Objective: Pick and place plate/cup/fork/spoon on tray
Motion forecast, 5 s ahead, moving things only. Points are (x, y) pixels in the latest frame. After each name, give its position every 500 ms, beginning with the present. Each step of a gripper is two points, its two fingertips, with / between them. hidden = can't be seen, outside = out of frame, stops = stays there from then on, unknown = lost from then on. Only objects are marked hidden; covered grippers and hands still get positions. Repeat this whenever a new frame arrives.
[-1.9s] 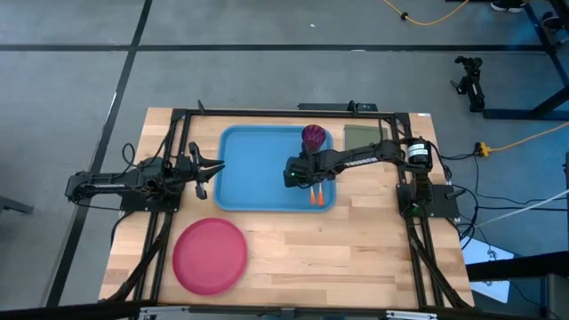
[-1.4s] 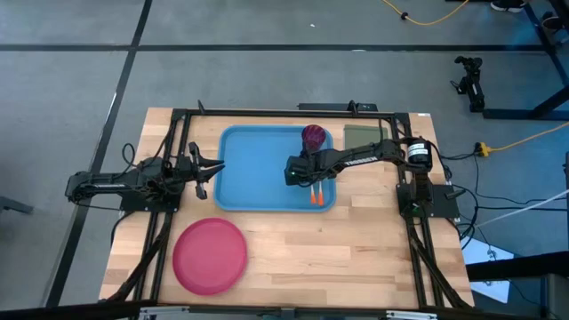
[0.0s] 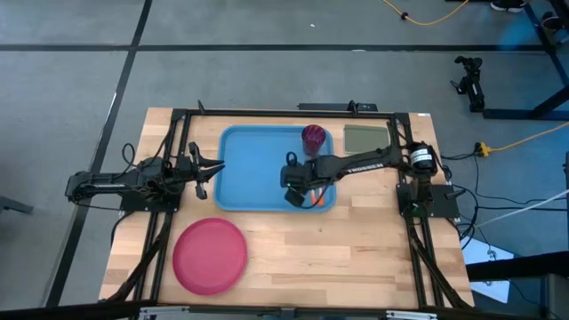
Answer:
robot's left gripper: (224, 162)/(225, 165) (224, 162)/(225, 165) (224, 162)/(225, 166) (224, 162)/(225, 165) (224, 162)/(225, 166) (224, 162)/(225, 166) (224, 162)/(225, 166) (224, 162)/(225, 165) (224, 162)/(225, 166) (220, 154)/(220, 157) (209, 156)/(208, 159)
robot's right gripper: (298, 184)/(302, 178) (320, 192)/(322, 186) (333, 196)/(333, 190) (342, 198)/(342, 192) (348, 197)/(348, 191) (353, 193)/(352, 186) stops

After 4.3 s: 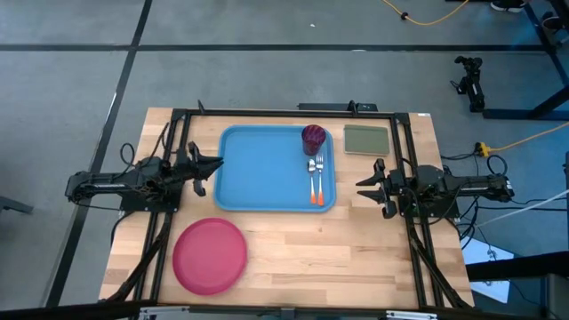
robot's left gripper: (223, 159)/(223, 162) (214, 148)/(214, 150) (233, 179)/(232, 182) (216, 190)/(215, 193) (205, 188)/(206, 191) (202, 201)/(202, 204) (221, 209)/(221, 212) (217, 196)/(218, 199) (218, 197)/(219, 200) (222, 194)/(222, 197) (212, 194)/(214, 198)

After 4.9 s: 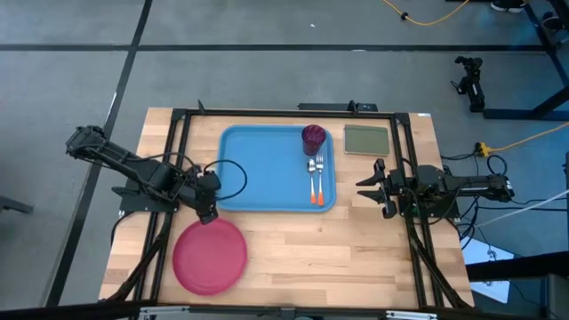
pink plate: (210, 256) (210, 256) (210, 256) (210, 256) (210, 256) (211, 258) (214, 264) (220, 262) (238, 232) (251, 206) (260, 182)
robot's left gripper: (217, 195)/(218, 198) (205, 199)/(208, 207) (202, 209)/(203, 217) (204, 210)/(206, 220) (206, 214)/(207, 224) (208, 221)/(209, 229) (212, 228)/(212, 228) (218, 228)/(218, 228) (234, 197)/(234, 197) (233, 161)/(233, 161) (241, 146)/(241, 146)

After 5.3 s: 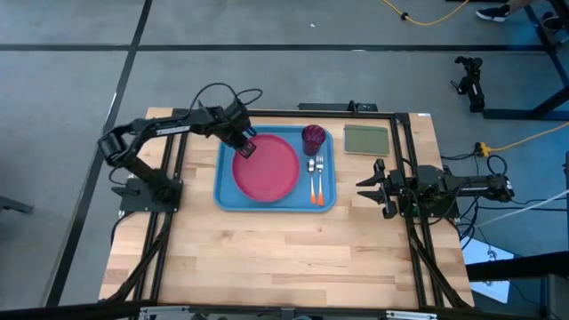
robot's left gripper: (246, 146)/(246, 146) (246, 147)/(248, 149) (246, 145)/(250, 149) (239, 164)/(239, 170) (237, 171)/(237, 177) (229, 188)/(227, 196) stops

